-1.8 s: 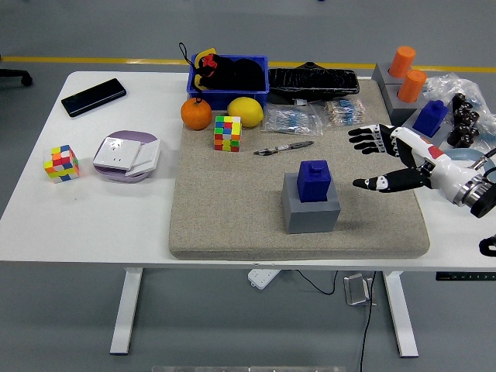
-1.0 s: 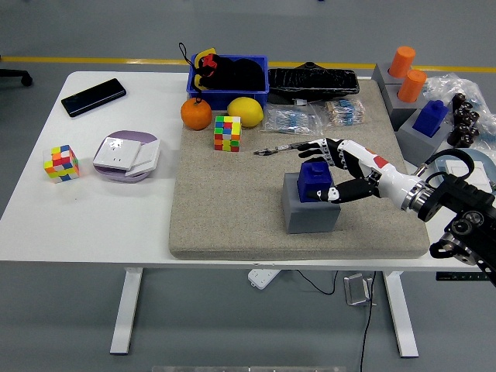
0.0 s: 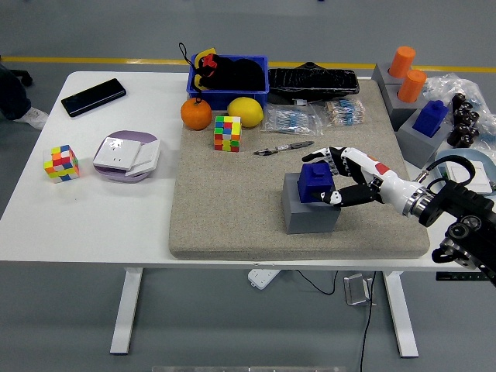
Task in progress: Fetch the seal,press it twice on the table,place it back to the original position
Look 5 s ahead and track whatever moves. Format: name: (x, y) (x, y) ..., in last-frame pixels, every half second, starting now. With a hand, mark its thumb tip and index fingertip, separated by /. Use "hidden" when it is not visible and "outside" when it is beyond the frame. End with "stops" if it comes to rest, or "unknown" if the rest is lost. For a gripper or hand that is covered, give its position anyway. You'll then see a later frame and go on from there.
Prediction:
dark blue block seal: (315, 183) (315, 177) (334, 150) (349, 146) (357, 173) (365, 188) (365, 164) (345, 149) (323, 166) (314, 174) (311, 178)
white and black robot hand: (313, 195)/(303, 160) (312, 184)/(305, 151) (330, 158)/(326, 124) (345, 153)/(342, 120) (353, 179)/(352, 148) (360, 193)/(360, 164) (361, 171)/(362, 138) (343, 157)/(342, 122) (321, 174)/(317, 138) (311, 182)/(306, 148) (308, 185)/(302, 152)

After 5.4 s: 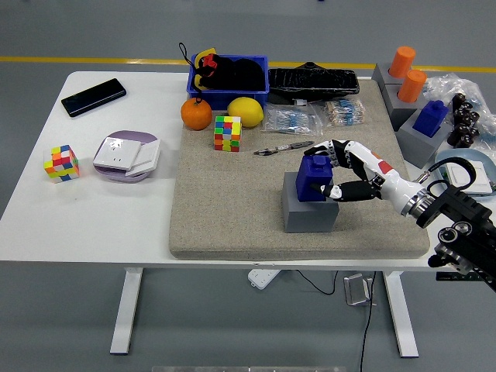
white and black robot hand: (312, 186)/(305, 153) (313, 189)/(306, 156) (313, 191)/(306, 158) (311, 195)/(304, 154) (307, 198)/(303, 146) (327, 176)/(328, 127) (394, 142)/(405, 101) (463, 139)/(459, 97) outside outside outside

